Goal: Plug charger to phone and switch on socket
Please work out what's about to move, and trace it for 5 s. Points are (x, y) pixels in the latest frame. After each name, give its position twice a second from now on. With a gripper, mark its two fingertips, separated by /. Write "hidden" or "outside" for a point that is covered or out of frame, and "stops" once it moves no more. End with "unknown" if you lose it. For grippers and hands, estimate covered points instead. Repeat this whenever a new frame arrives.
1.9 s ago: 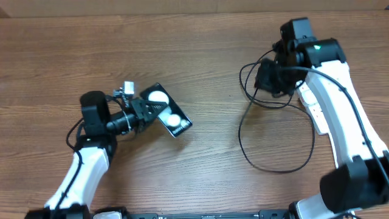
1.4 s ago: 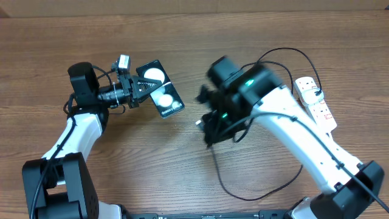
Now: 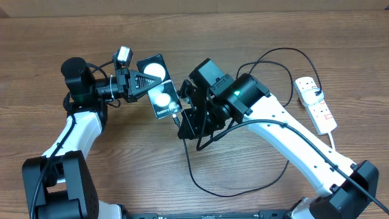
robot's right gripper: (181, 135)/(182, 135) (180, 136)/(180, 136) (179, 138)/(179, 138) (180, 135)/(180, 135) (178, 135)/(178, 135) (178, 135)/(178, 135) (177, 135)/(177, 135) (177, 135)/(177, 135) (177, 135)/(177, 135) (175, 130)/(176, 130) (176, 135)/(188, 132)

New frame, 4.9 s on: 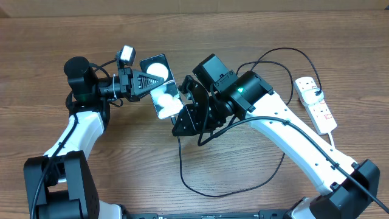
black Galaxy flip phone: (162, 86) (162, 85) (162, 84) (162, 84) (162, 84) (161, 84) (159, 82) (154, 77) stops
black charger cable plug: (174, 120) (175, 119) (175, 119) (175, 119) (175, 119) (175, 119) (173, 117) (169, 112) stops
robot's left gripper: (163, 81)/(163, 81) (163, 79)/(163, 79) (163, 79)/(163, 79) (163, 79)/(163, 79) (163, 79)/(163, 79) (163, 79)/(163, 79) (161, 78)/(161, 78) (156, 72)/(156, 72) (157, 71)/(157, 71) (159, 75)/(159, 75) (159, 74)/(159, 74)
robot's right gripper: (176, 133)/(185, 131) (195, 126)/(215, 118) (192, 131)/(227, 117) (182, 130)/(205, 122) (175, 134)/(187, 129) (176, 129)/(180, 127) (175, 124)/(175, 123) (169, 117)/(169, 117) (169, 116)/(169, 116) (164, 118)/(172, 114) (167, 126)/(178, 121)

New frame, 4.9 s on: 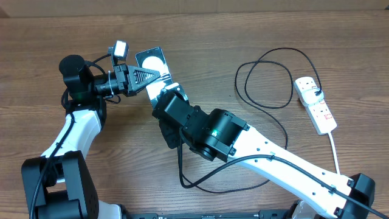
black Galaxy flip phone: (157, 80) (154, 78) (156, 80) (158, 81) (161, 82) (162, 83) (179, 85) (189, 99) (187, 120) (186, 119) (182, 119)
black charger cable plug: (170, 115) (167, 113) (169, 115) (170, 116) (171, 118) (170, 120) (186, 121) (193, 131) (187, 147) (184, 147) (182, 146)
robot's left gripper: (159, 74)/(159, 74) (156, 73)/(156, 73) (156, 71)/(156, 71) (158, 72)/(158, 71) (165, 79)/(165, 79) (164, 78)/(164, 78) (186, 82)/(186, 82) (206, 91)/(206, 90) (189, 117)/(189, 117) (188, 116)/(188, 116) (182, 115)/(192, 111)
robot's right gripper: (166, 126)/(179, 120) (170, 120)/(170, 120) (169, 117)/(169, 117) (169, 119)/(170, 118) (172, 125)/(189, 116) (200, 120)/(231, 107) (229, 105)/(269, 103) (269, 106)/(311, 111) (269, 108)/(311, 112) (268, 106)/(310, 110) (267, 103)/(309, 108)

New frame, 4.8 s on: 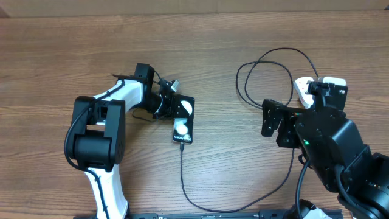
robot's left gripper: (184, 116)/(188, 115) (178, 117)/(192, 111) (178, 115)/(196, 110) (177, 115)/(197, 112) (169, 115)/(193, 113) (148, 102)/(177, 102) (91, 92)/(134, 89) (43, 140)/(89, 124) (41, 151)/(86, 134) (40, 155)/(85, 137) (40, 155)/(85, 138)
robot's right gripper: (268, 104)/(309, 109) (267, 101)/(308, 106) (264, 90)/(306, 97) (261, 81)/(302, 91) (269, 77)/(309, 92) (272, 85)/(299, 94) (318, 114)/(318, 114) (336, 109)/(336, 109) (326, 111)/(326, 111) (322, 104)/(322, 104) (322, 102)/(322, 102)

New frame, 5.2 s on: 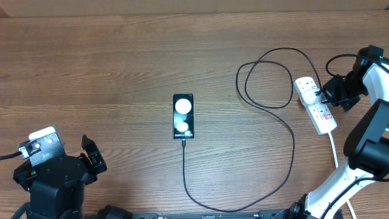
robot's left gripper: (40, 155)/(85, 138) (40, 156)/(85, 138) (40, 156)/(85, 138) (22, 175)/(67, 150) (1, 218)/(43, 187) outside outside outside/(32, 205) (66, 130)/(98, 119) (87, 130)/(117, 122) (89, 132)/(120, 125)
robot's right gripper: (323, 101)/(323, 101) (322, 102)/(322, 102) (322, 106)/(322, 106) (327, 108)/(327, 108) outside outside outside outside outside outside outside

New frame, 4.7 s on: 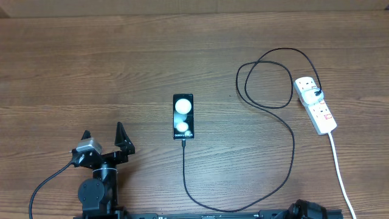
robot's right gripper: outside outside outside outside outside (325, 132)/(358, 122) (285, 118)/(309, 117) (279, 122)/(302, 125) (279, 122)/(302, 125) (278, 122)/(304, 124) (278, 123)/(305, 124)

